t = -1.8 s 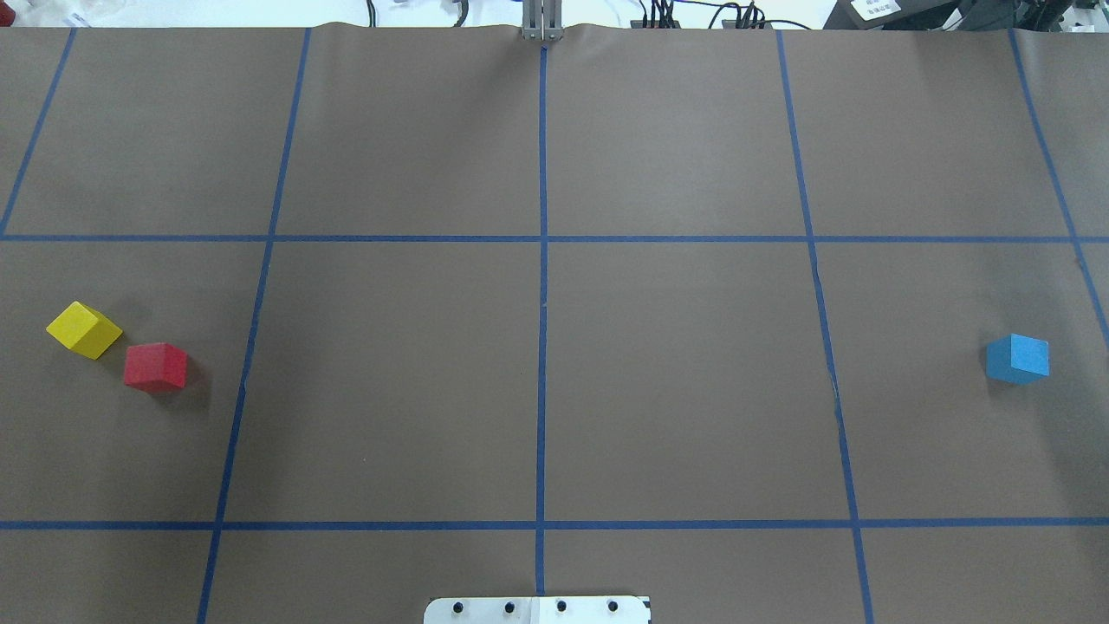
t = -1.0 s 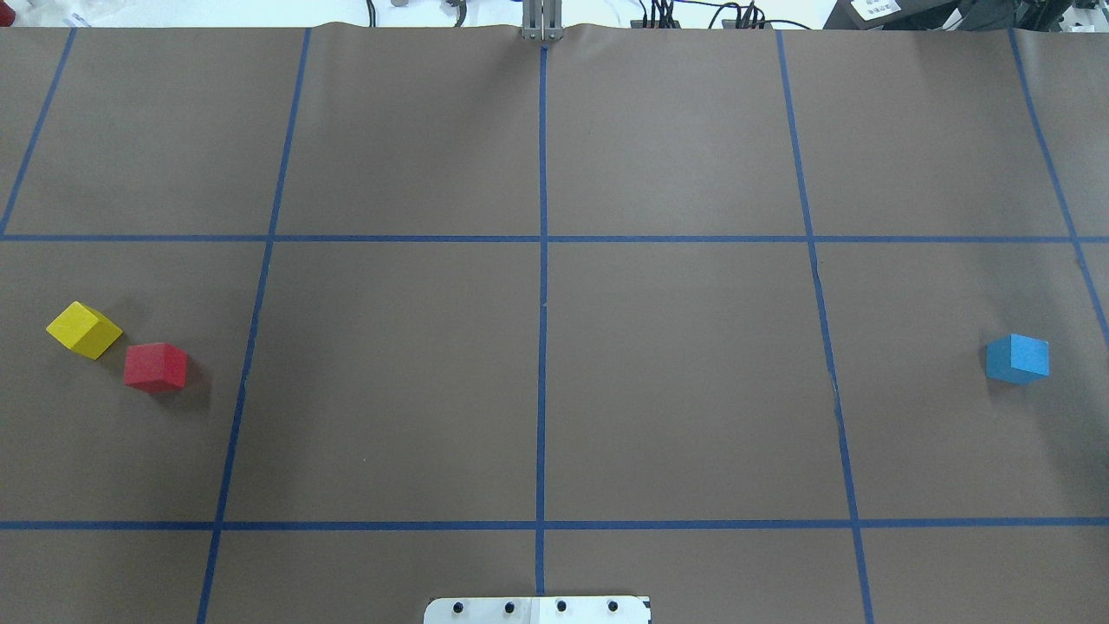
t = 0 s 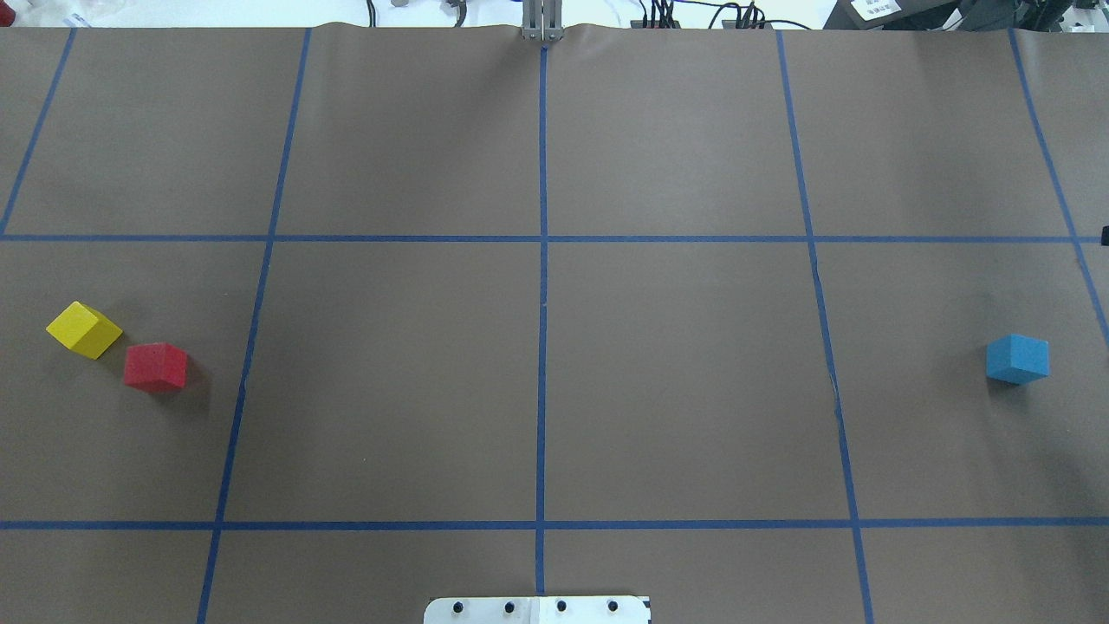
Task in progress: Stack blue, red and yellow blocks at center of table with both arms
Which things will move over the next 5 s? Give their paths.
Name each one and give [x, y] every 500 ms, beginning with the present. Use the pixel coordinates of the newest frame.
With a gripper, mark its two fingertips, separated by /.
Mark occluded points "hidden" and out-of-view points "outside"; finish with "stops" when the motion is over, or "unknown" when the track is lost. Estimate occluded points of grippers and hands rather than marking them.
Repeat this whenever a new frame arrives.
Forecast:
blue block: [1017, 359] [1017, 359] [1017, 359] [1015, 359] [980, 338] [850, 268] hidden hidden hidden hidden [551, 293]
robot's right gripper: outside [1006, 306]/[1081, 321] [991, 326]/[1060, 338] [989, 340]/[1046, 349] [964, 328]/[1000, 329] [827, 251]/[861, 245] [651, 224]/[687, 222] [545, 258]/[580, 259] [519, 281]/[573, 284] [528, 231]/[592, 237] [681, 104]/[751, 106]

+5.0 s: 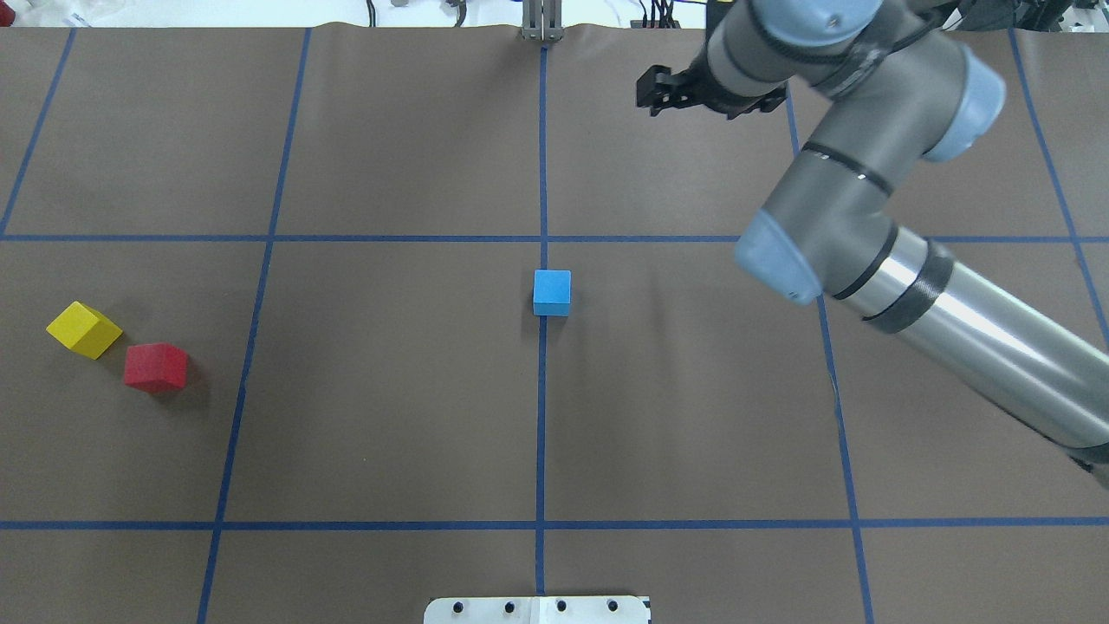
red block: [156, 367] [156, 367] [156, 367] [156, 367] [157, 367] [172, 362] [303, 312] [435, 263] [517, 254] [553, 272] [551, 275]
robot's left gripper: outside outside [68, 249]/[134, 250] [125, 330]/[189, 333] [124, 356]/[186, 361] [153, 360]/[190, 365] [234, 294]/[273, 302] [403, 230]/[441, 238] [528, 250]/[567, 254] [539, 266]/[577, 269] [536, 270]/[574, 273]
robot's right gripper: [661, 111]/[731, 114] [944, 88]/[1012, 73] outside outside outside outside outside outside stops

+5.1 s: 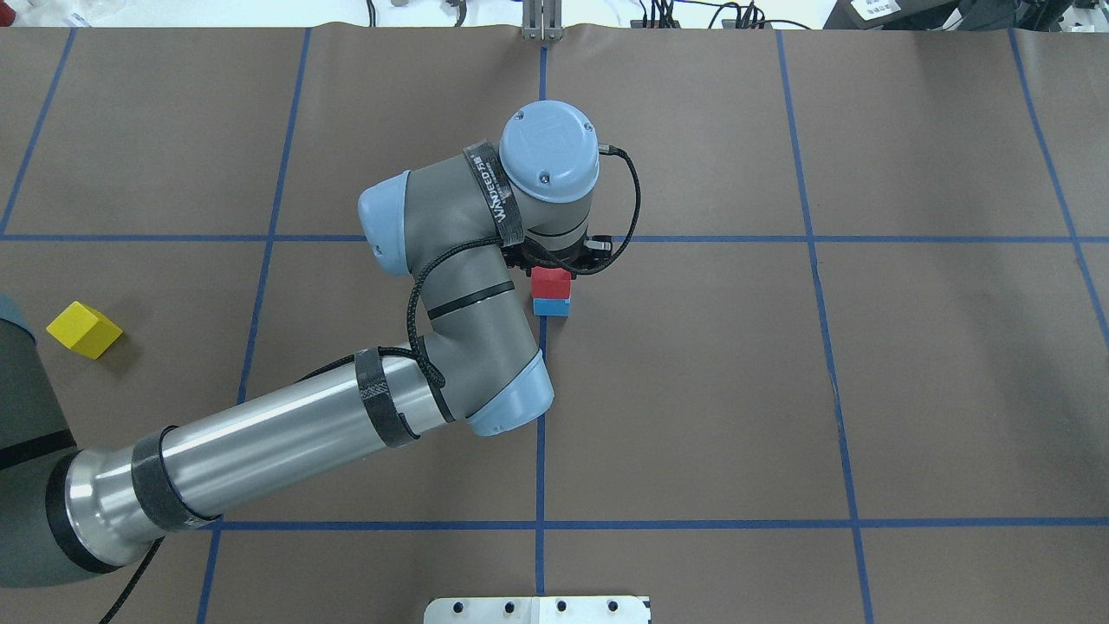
robot's left gripper: [536, 271]/[574, 274] [536, 274]/[574, 276] [537, 274]/[575, 276] [536, 277]/[576, 280] [530, 275]/[587, 278] [449, 242]/[516, 252] [241, 230]/[302, 257] [77, 287]/[127, 322] [38, 311]/[81, 348] [61, 303]/[106, 333] [59, 301]/[105, 330]

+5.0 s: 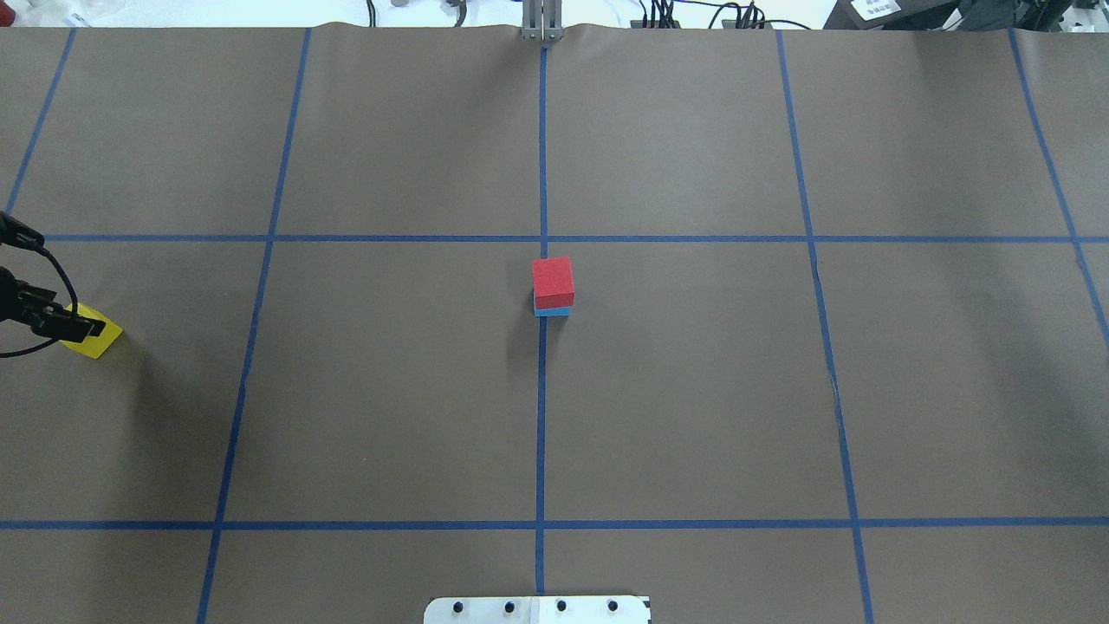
yellow block: [83, 329] [103, 309] [134, 286] [304, 242] [464, 220] [539, 244] [552, 263] stops
robot's left gripper: [60, 302]/[105, 331] [80, 303]/[107, 320] [124, 264]/[153, 281] [273, 190]/[311, 197] [466, 202]/[509, 202] [524, 233]/[566, 232] [534, 250]/[575, 250] [532, 251]/[574, 251] [527, 253]/[593, 252] [453, 203]/[528, 209] [166, 95]/[240, 121]

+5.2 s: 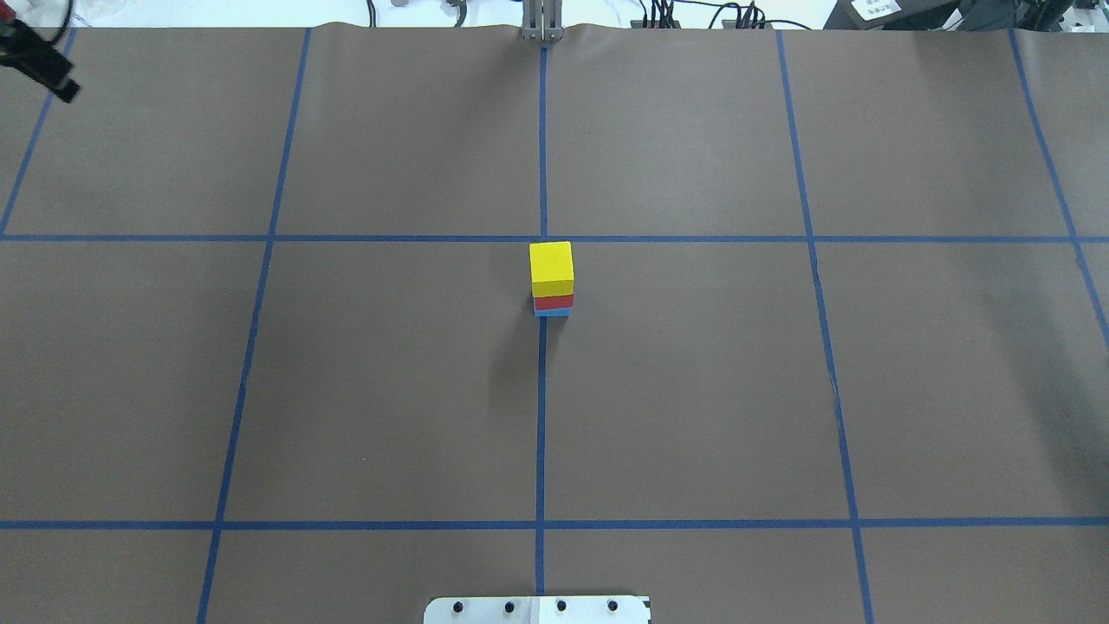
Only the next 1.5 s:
robot's left gripper: [0, 67]/[74, 99] outside outside outside

